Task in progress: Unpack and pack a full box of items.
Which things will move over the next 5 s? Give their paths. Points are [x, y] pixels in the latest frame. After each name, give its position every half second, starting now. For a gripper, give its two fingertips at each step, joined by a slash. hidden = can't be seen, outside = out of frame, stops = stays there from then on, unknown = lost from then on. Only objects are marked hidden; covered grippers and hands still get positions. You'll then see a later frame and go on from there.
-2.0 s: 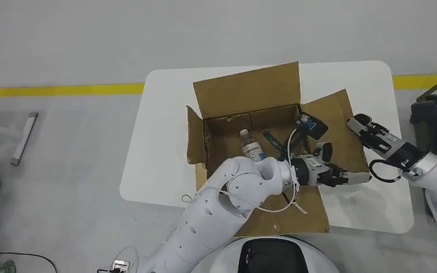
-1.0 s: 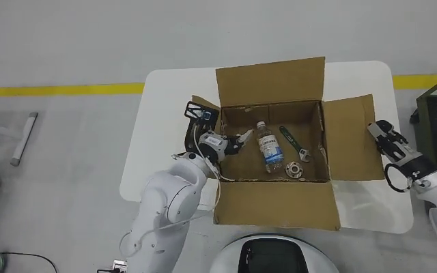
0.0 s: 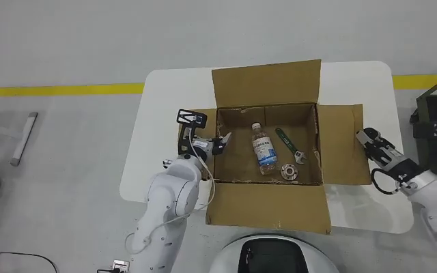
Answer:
open cardboard box: [268, 144] [267, 144] [267, 144] [267, 144] [267, 144] [267, 143] [270, 141] [272, 138] [277, 135] [283, 134] [283, 134]
clear plastic bottle: [264, 149] [264, 149] [264, 149] [264, 149] [264, 149] [264, 148] [267, 144] [269, 139] [269, 130] [246, 113] [171, 92]
green-handled adjustable wrench: [291, 146] [290, 146] [290, 145] [290, 145] [290, 145] [290, 145] [292, 143] [294, 141] [298, 140] [305, 139] [305, 139]
round metal flange: [289, 172] [288, 172] [288, 172] [288, 172] [288, 172] [288, 172] [290, 170] [291, 167] [294, 165] [301, 164] [301, 164]
robot's left gripper: [190, 126]/[233, 136] [224, 115]/[272, 139] [259, 130]/[303, 157] [265, 129]/[311, 155] [243, 136]/[286, 143] [241, 144]/[281, 149] [244, 146]/[278, 149] [252, 142]/[272, 144] [258, 127]/[281, 130] [235, 108]/[261, 110] [158, 85]/[190, 85]
robot's right gripper: [356, 132]/[356, 132] [364, 125]/[379, 124] [368, 131]/[405, 124] [367, 132]/[405, 124] [368, 137]/[405, 131] [371, 134]/[393, 130] [355, 135]/[366, 132] [347, 132]/[347, 132] [363, 128]/[363, 128] [375, 125]/[384, 124] [380, 125]/[402, 122]

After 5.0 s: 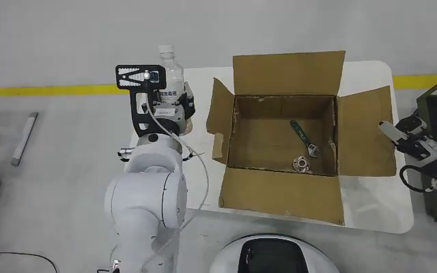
clear plastic bottle: [171, 92] [179, 117] [187, 143] [195, 168] [191, 163] stops
robot's left gripper: [158, 85]/[190, 85] [159, 144]/[182, 145] [179, 163]/[199, 165] [181, 164]/[213, 167] [174, 156]/[213, 158] stops
robot's right gripper: [380, 125]/[402, 122] [377, 123]/[399, 119] [375, 122]/[398, 119] [385, 111]/[412, 105] [313, 121]/[345, 99] [287, 125]/[320, 106] [280, 138]/[324, 117] [279, 139]/[323, 118] [272, 144]/[308, 121] [278, 142]/[305, 124] [276, 143]/[311, 122]

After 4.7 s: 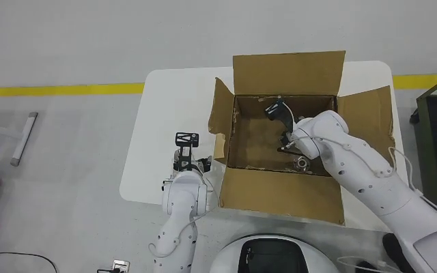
green-handled adjustable wrench: hidden hidden hidden hidden hidden hidden hidden hidden hidden [302, 108] [336, 89]
robot's right gripper: [277, 142]/[306, 123] [276, 145]/[310, 124] [273, 148]/[306, 128] [271, 144]/[287, 133] [277, 147]/[306, 125] [285, 143]/[295, 135] [286, 140]/[292, 136] [286, 136]/[286, 135] [283, 114]/[283, 114] [293, 104]/[293, 104] [302, 92]/[303, 92]

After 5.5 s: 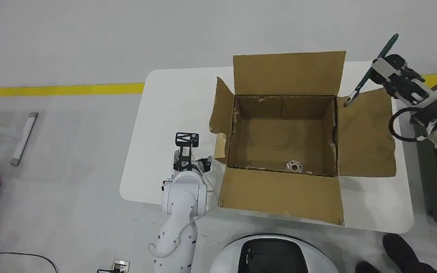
green-handled adjustable wrench: [371, 71] [375, 104] [379, 138] [377, 167] [369, 169] [369, 169] [369, 169] [369, 169] hidden hidden hidden
robot's right gripper: [374, 62]/[374, 62] outside [427, 123]/[428, 123] [380, 156]/[381, 156] [360, 159]/[376, 160] [406, 97]/outside [320, 100]/[320, 100] [301, 114]/[301, 114] [296, 136]/[296, 136] [282, 143]/[304, 141] [276, 153]/[319, 145]

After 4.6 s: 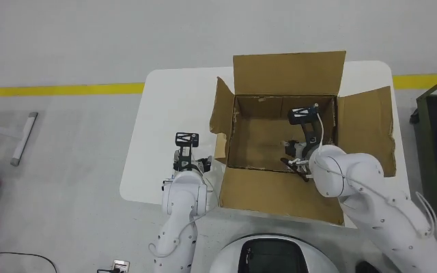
round metal flange: [294, 168] [294, 168] hidden hidden hidden hidden hidden hidden hidden hidden [351, 114]
robot's right gripper: [278, 144]/[309, 141] [277, 154]/[320, 145] [272, 158]/[312, 149] [273, 165]/[309, 158] [279, 167]/[299, 163] [276, 169]/[305, 163] [278, 172]/[297, 167] [283, 161]/[297, 158] [285, 137]/[300, 136] [309, 116]/[324, 118] [336, 109]/[347, 113]

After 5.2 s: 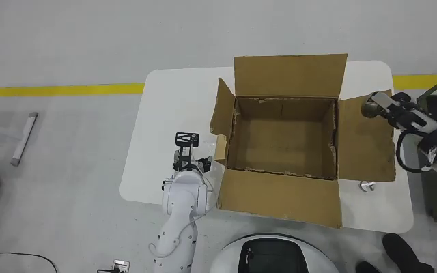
clear plastic bottle: [190, 162] [190, 162] [190, 162] [190, 162] [190, 162] [190, 162] [190, 162] [188, 162] [186, 162] [184, 162] [181, 162]
round metal flange: [370, 107] [394, 146] [403, 175] [392, 182] [388, 183] stops
robot's left gripper: [174, 156]/[213, 158] [174, 156]/[213, 158] [174, 156]/[213, 158] [174, 156]/[213, 158] [174, 156]/[213, 158] [174, 156]/[213, 158] [174, 156]/[213, 158] [174, 156]/[213, 158] [173, 156]/[213, 158] [162, 167]/[203, 168] [159, 174]/[197, 172]
robot's right gripper: [373, 95]/[385, 100] [434, 140]/outside [400, 167]/[418, 175] [389, 172]/[407, 180] [396, 157]/[415, 165] [434, 132]/[434, 132] outside outside stops

